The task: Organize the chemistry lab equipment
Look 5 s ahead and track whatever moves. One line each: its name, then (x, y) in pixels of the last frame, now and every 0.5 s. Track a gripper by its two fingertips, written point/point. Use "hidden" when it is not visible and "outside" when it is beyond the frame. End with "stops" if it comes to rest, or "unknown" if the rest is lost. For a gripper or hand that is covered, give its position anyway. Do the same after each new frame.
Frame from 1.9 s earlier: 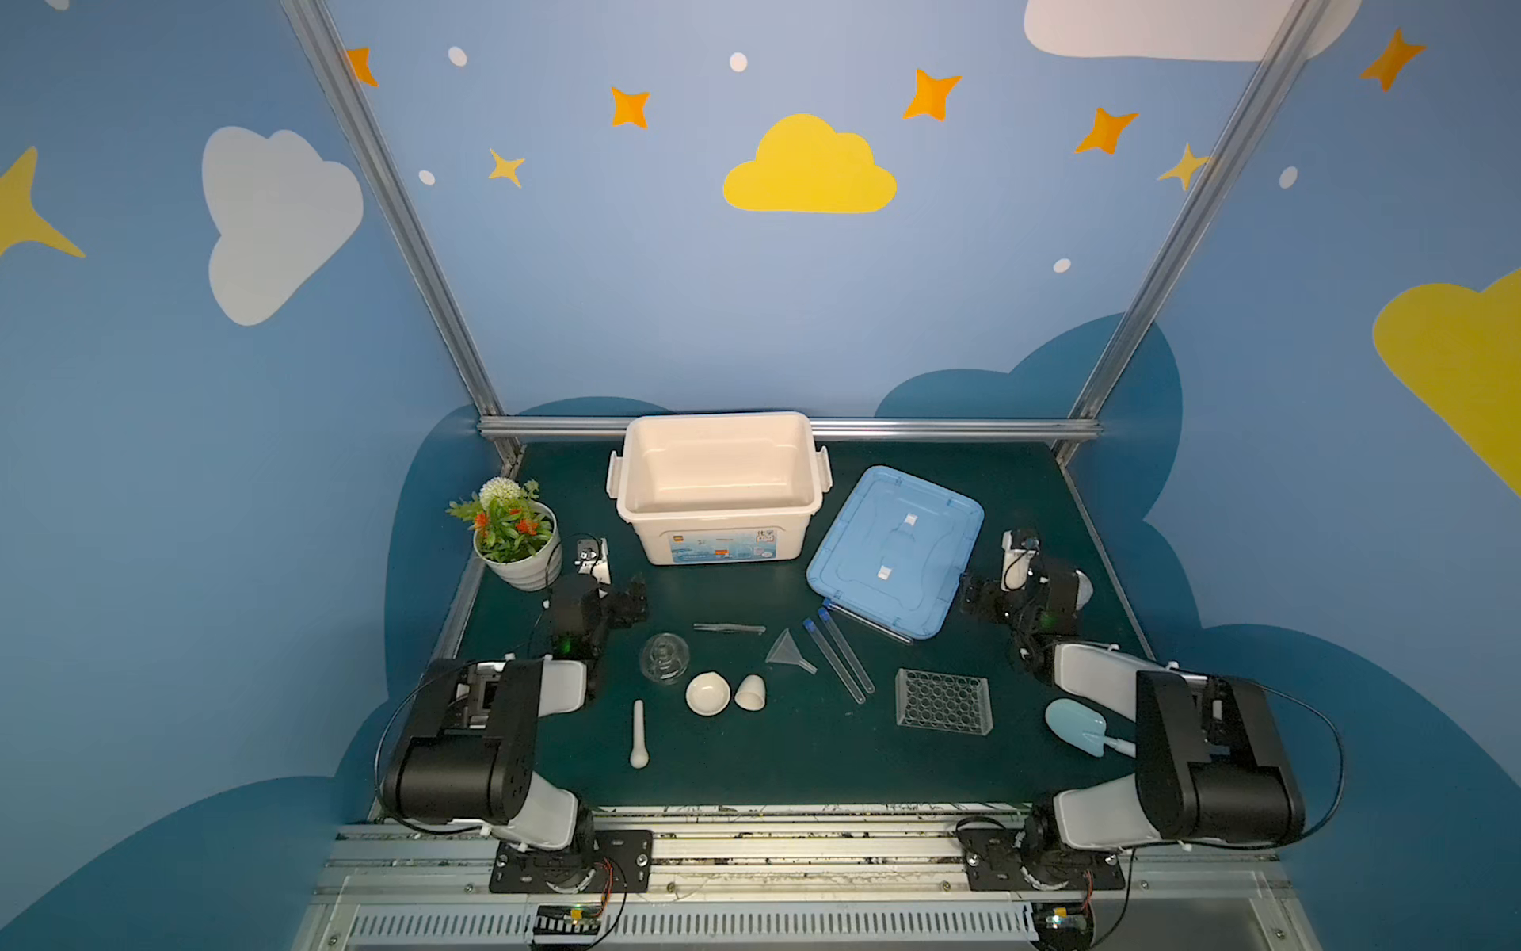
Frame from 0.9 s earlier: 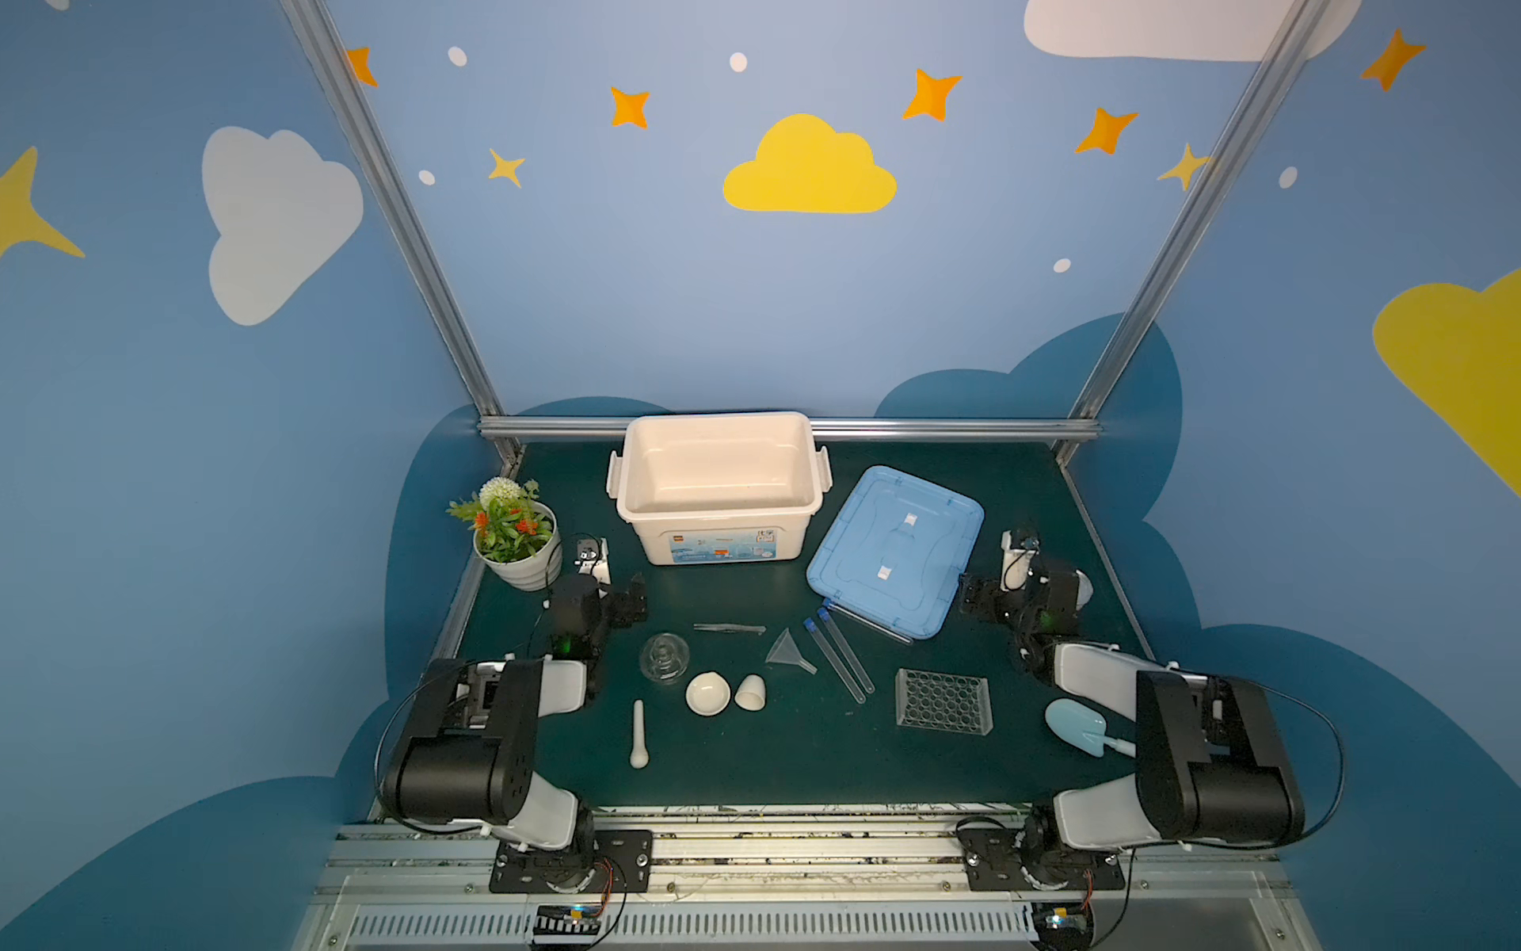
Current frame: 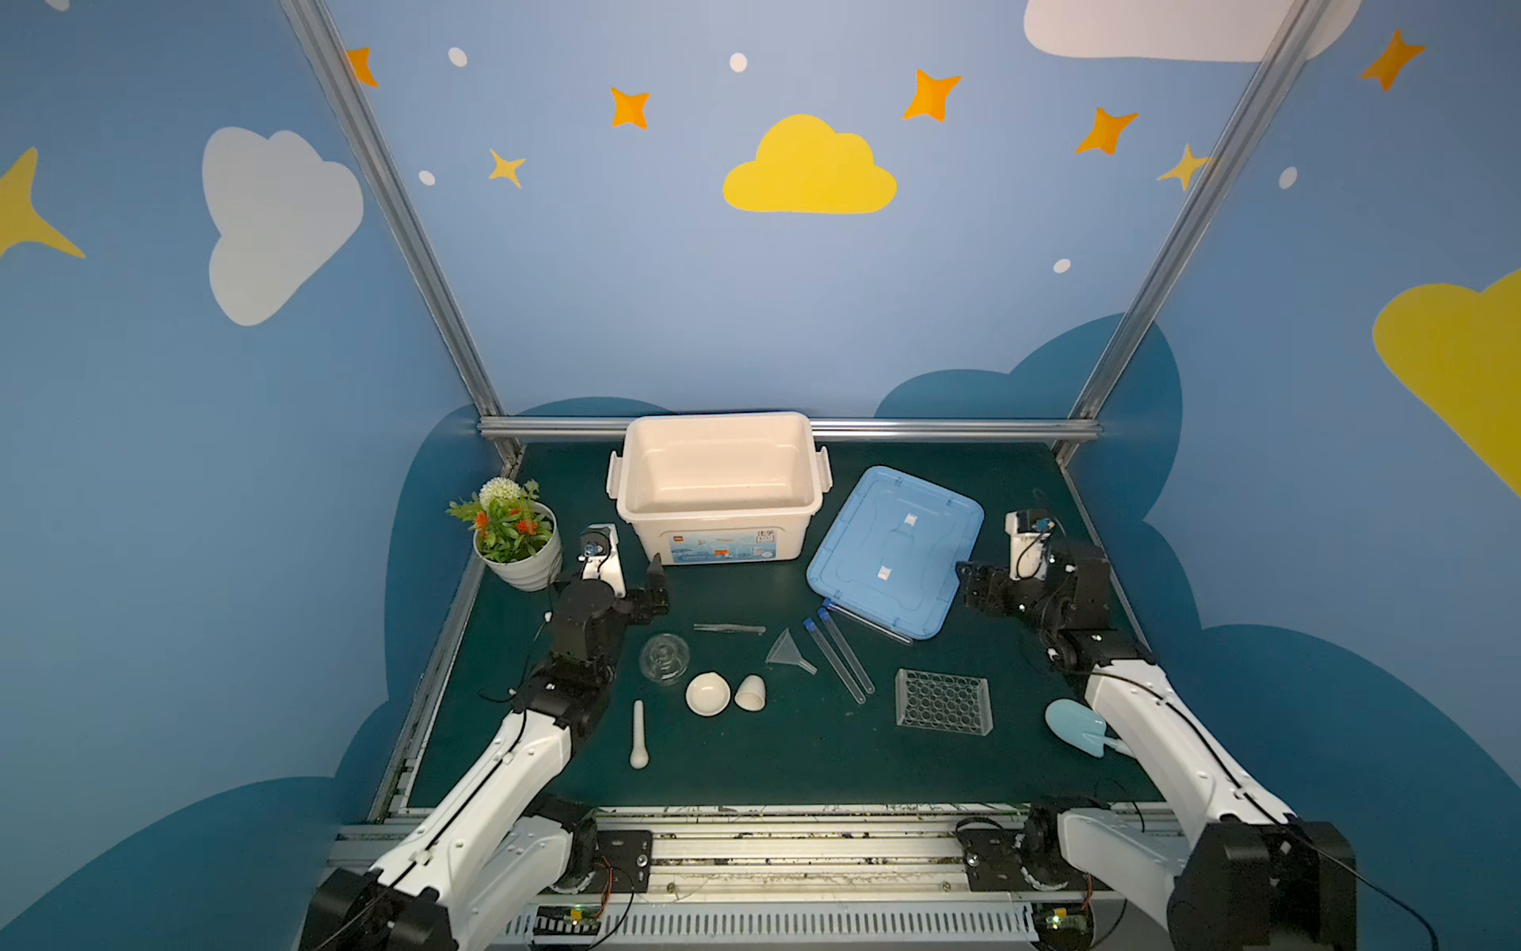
robot's left gripper: (593, 560)/(657, 558) (646, 571)/(709, 583) (675, 572)/(735, 591) (679, 578)/(738, 597) (678, 579)/(738, 599) (676, 580)/(736, 599) (675, 579)/(735, 599) (671, 578)/(731, 596) (667, 577)/(729, 595) (669, 580)/(730, 597) (693, 571)/(752, 587)
robot's right gripper: (959, 566)/(1004, 566) (883, 584)/(918, 572) (853, 608)/(878, 594) (834, 628)/(851, 620) (832, 636)/(846, 629) (831, 639)/(844, 633) (834, 640)/(845, 635) (833, 638)/(841, 634) (832, 638)/(841, 634) (832, 636)/(838, 634) (833, 605)/(839, 603)

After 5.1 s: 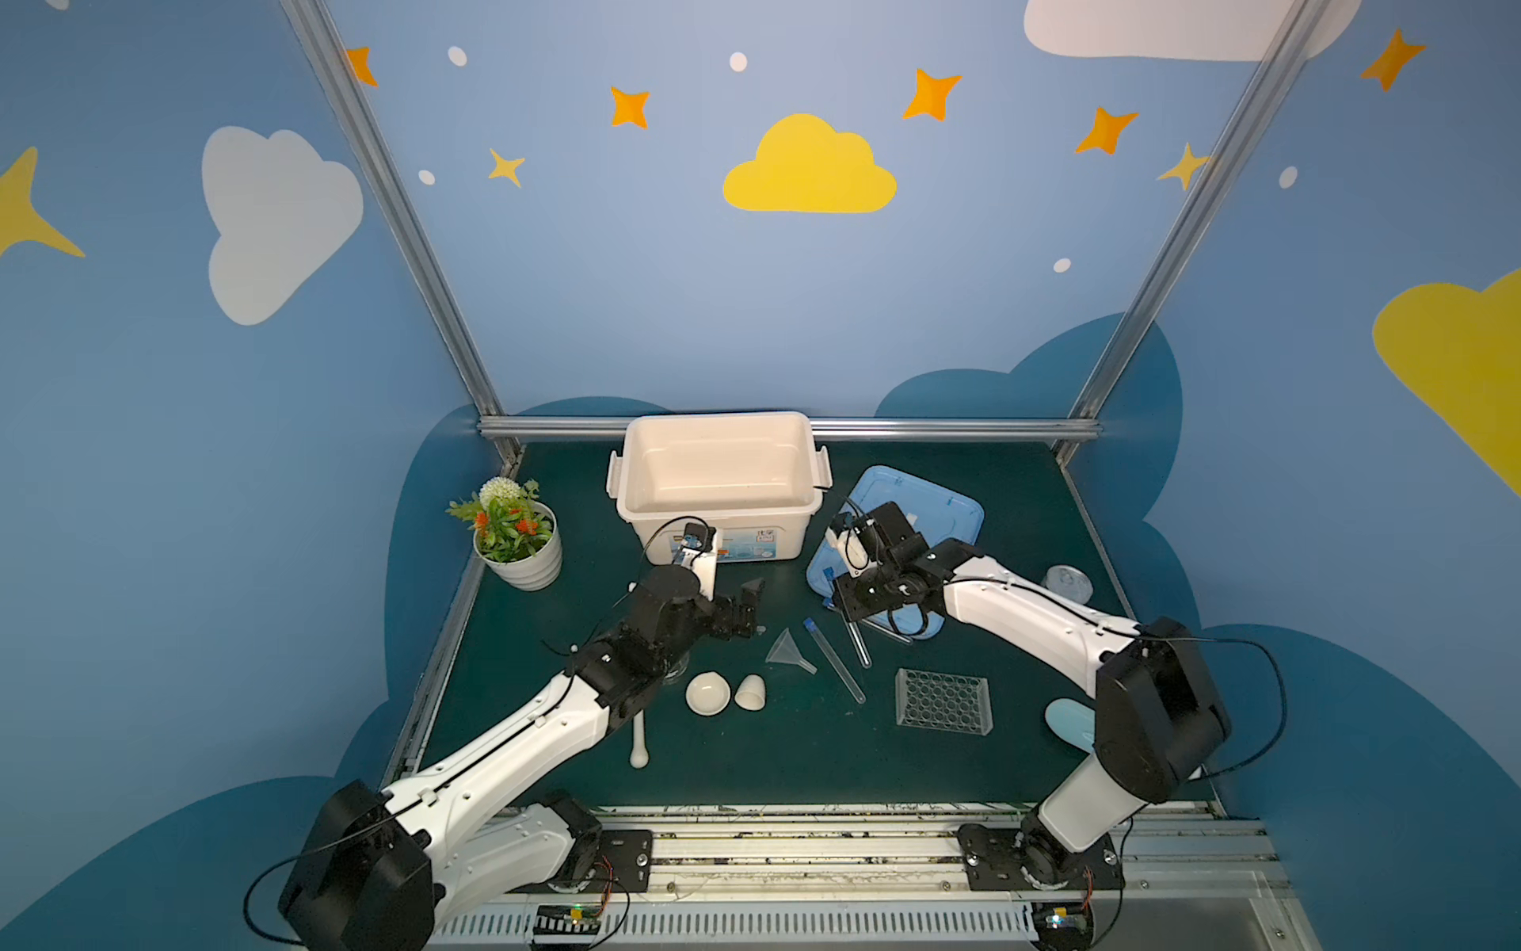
blue-capped test tube: (848, 616) (847, 614) (844, 610) (848, 594) (841, 590) (839, 585) (838, 584) (837, 582) (840, 580) stops
robot's left gripper: (703, 568)/(762, 584) (755, 566)/(805, 579) (786, 564)/(822, 573) (802, 590)/(836, 601) (816, 595)/(844, 604) (827, 593)/(847, 599) (836, 594)/(849, 599) (841, 596)/(848, 598) stops
robot's right gripper: (835, 602)/(840, 600) (834, 594)/(840, 592) (829, 590)/(834, 588) (840, 575)/(845, 573) (833, 567)/(838, 566) (831, 562)/(836, 562) (830, 560)/(835, 559) (829, 559)/(838, 558) (837, 553)/(858, 554) (846, 545)/(865, 547) (850, 538)/(859, 540)

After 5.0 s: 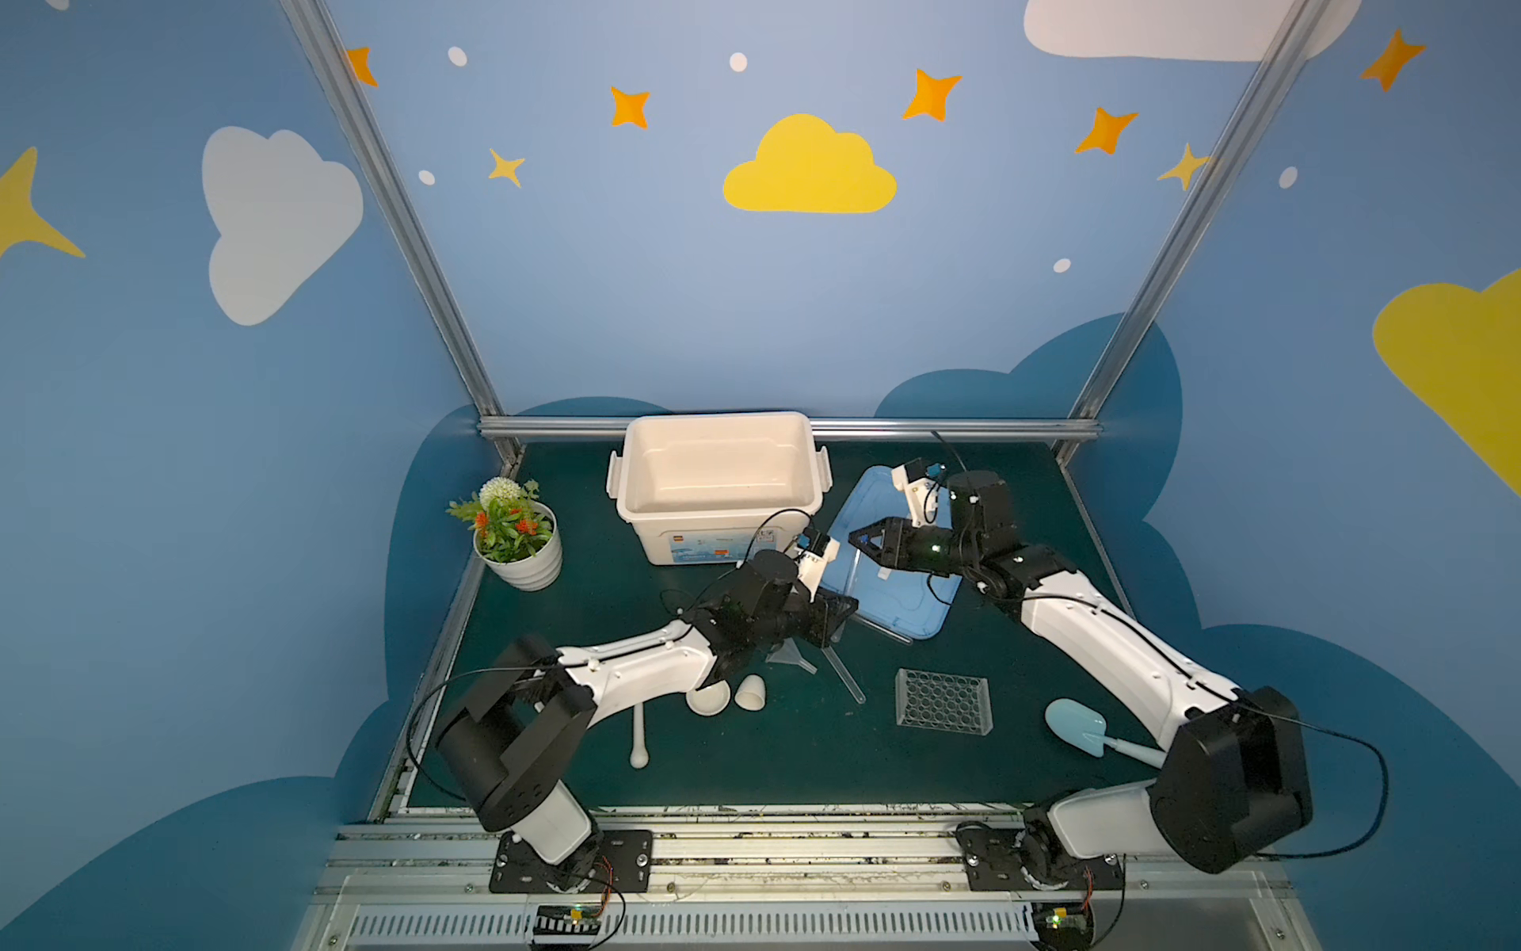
blue-capped test tube: (851, 580) (853, 580) (872, 587) (951, 632) (974, 654) (977, 654) (972, 656) (970, 659) stops
robot's left gripper: (850, 602)/(856, 605) (849, 605)/(855, 608) (826, 594)/(871, 614) (809, 579)/(859, 600) (801, 588)/(851, 609) stops
robot's right gripper: (850, 538)/(859, 540) (854, 542)/(859, 543) (878, 542)/(883, 543) (963, 590)/(971, 591) (987, 607)/(995, 607) (988, 611)/(996, 612) (983, 612)/(991, 613) (980, 614)/(988, 615) (985, 617)/(994, 618) stops

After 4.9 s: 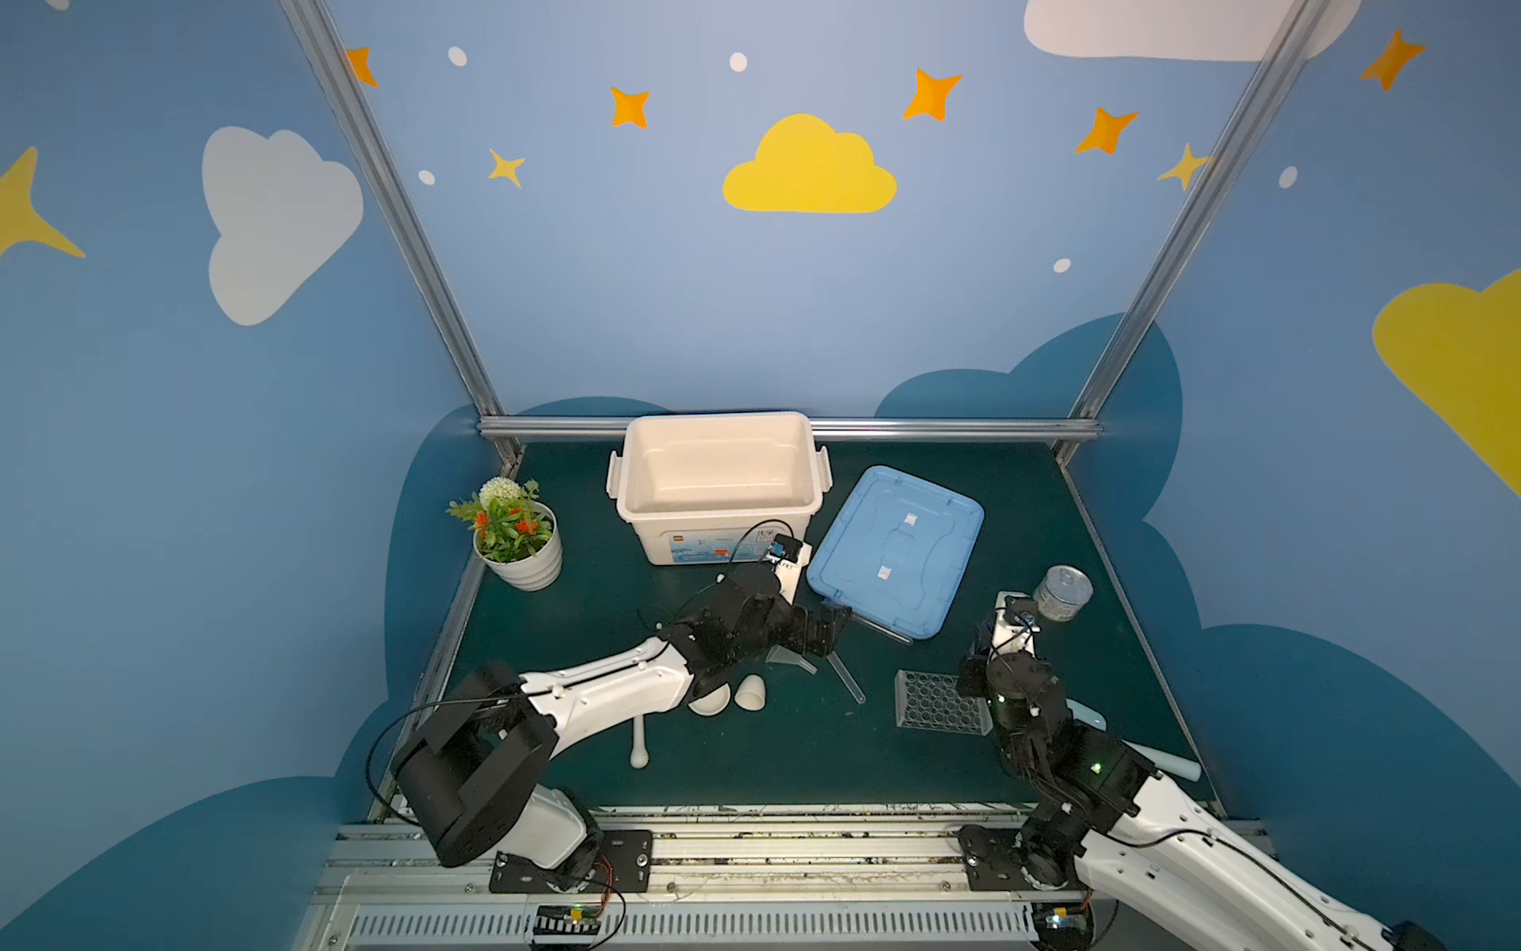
robot's left gripper: (799, 594)/(849, 613) (801, 595)/(851, 614) (807, 602)/(855, 622) (819, 618)/(867, 642) (816, 620)/(865, 643) (814, 621)/(864, 645) (810, 629)/(862, 653) (823, 650)/(869, 670) (829, 659)/(867, 671) (820, 660)/(852, 668) (824, 659)/(852, 666)
robot's right gripper: (980, 625)/(989, 626) (981, 636)/(989, 637) (981, 638)/(989, 639) (980, 642)/(988, 642) (970, 642)/(996, 643) (964, 627)/(1015, 629) (956, 601)/(1007, 600) (967, 590)/(1015, 593) (972, 588)/(1018, 594) (961, 586)/(1005, 590) (959, 585)/(1002, 589)

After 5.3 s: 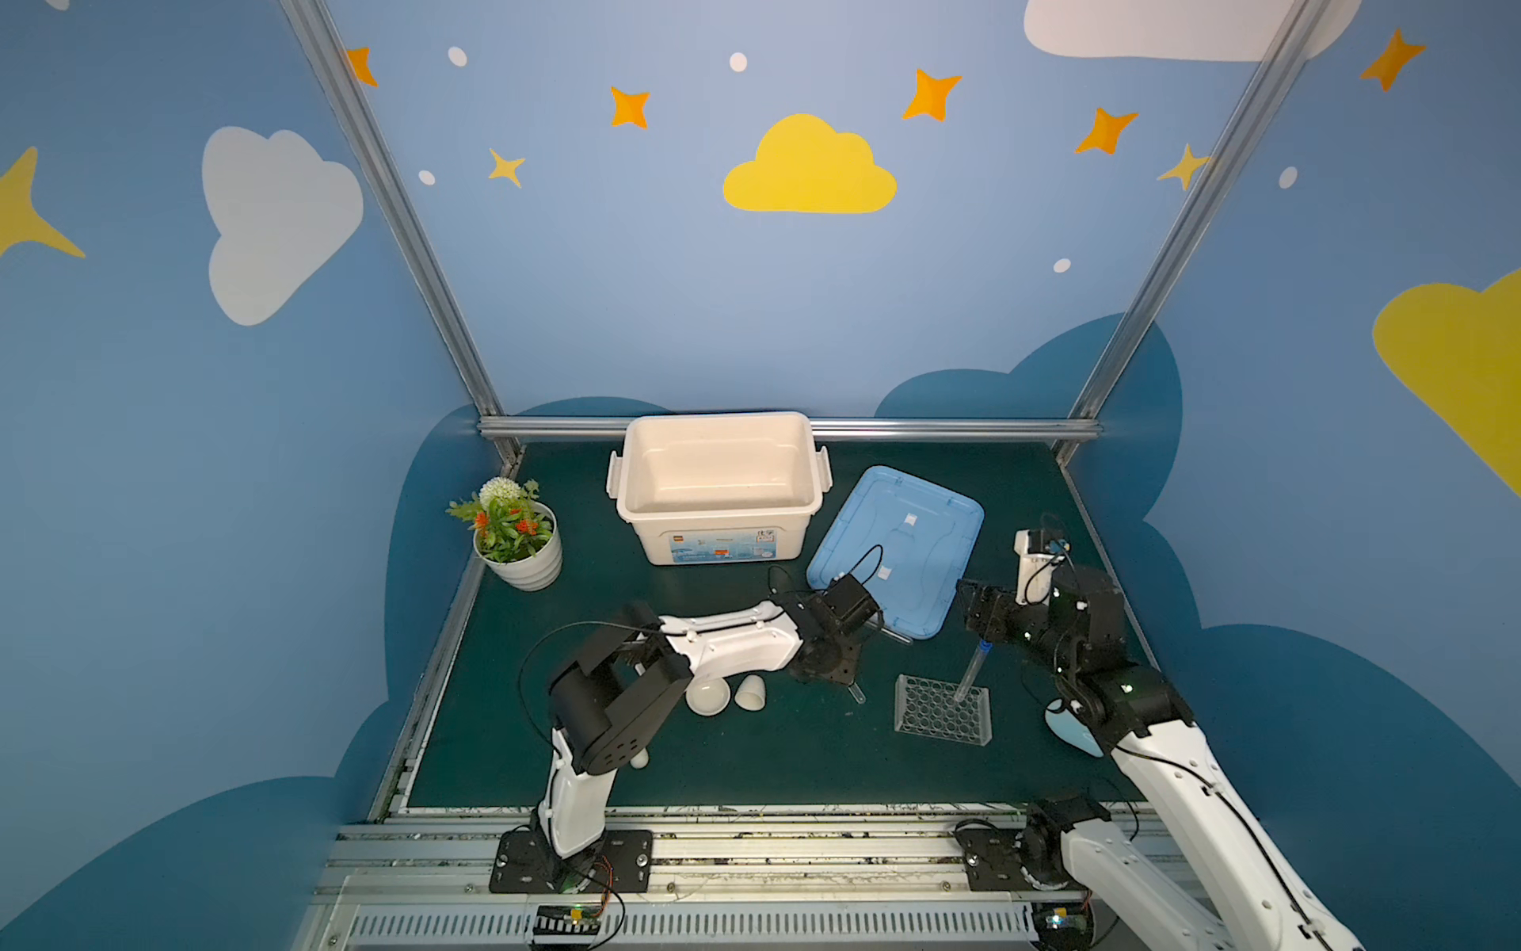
blue-capped test tube: (834, 661) (834, 661) (834, 662) (834, 663) (836, 664) (839, 667) (845, 661) (860, 642) (870, 625) stops
robot's left gripper: (823, 663)/(849, 669) (825, 665)/(846, 670) (826, 661)/(847, 667) (826, 662)/(841, 667) (830, 670)/(841, 673) (831, 672)/(839, 674) (828, 676)/(834, 678) (851, 641)/(857, 644) (859, 632)/(865, 635) stops
robot's right gripper: (961, 584)/(1004, 588) (964, 582)/(1007, 587) (965, 581)/(1007, 586) (966, 580)/(1009, 585) (967, 579)/(1009, 584) (965, 579)/(1007, 584) (953, 579)/(992, 584) (936, 562)/(963, 568) (906, 563)/(919, 573) (895, 574)/(906, 585) (886, 576)/(895, 585)

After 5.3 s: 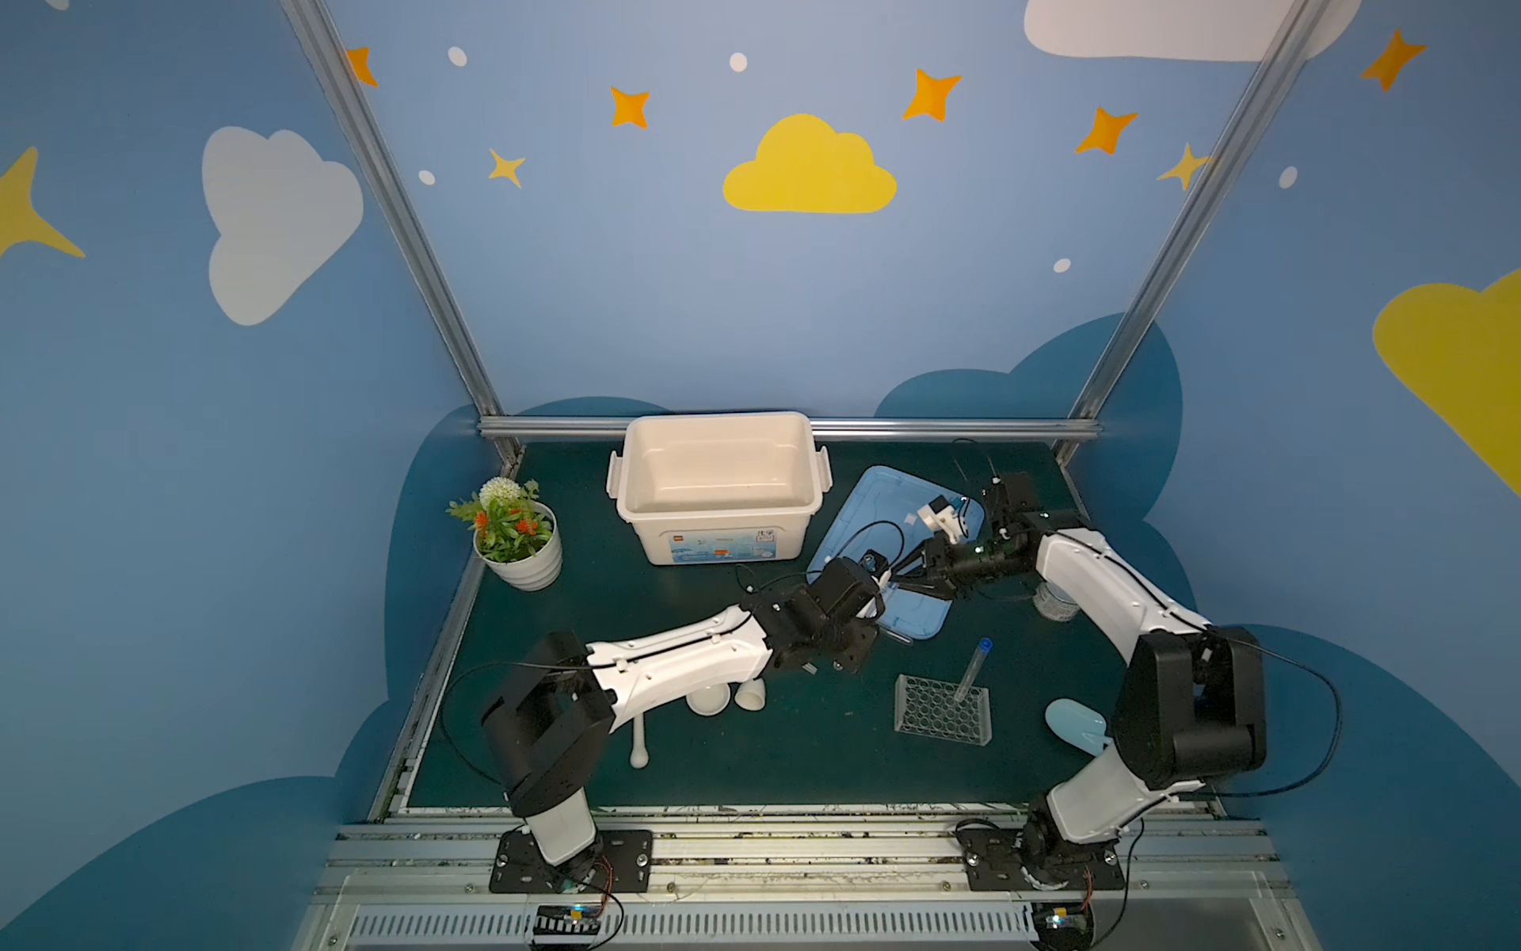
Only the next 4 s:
blue-capped test tube: (872, 621) (872, 621) (874, 621) (895, 626) (930, 634) (954, 644) stops
robot's left gripper: (861, 628)/(866, 632) (861, 628)/(866, 632) (862, 627)/(868, 631) (818, 615)/(871, 648) (794, 609)/(849, 637) stops
robot's right gripper: (887, 577)/(895, 584) (886, 577)/(893, 584) (888, 578)/(891, 582) (907, 571)/(911, 574) (944, 575)/(951, 574) (962, 625)/(969, 624) stops

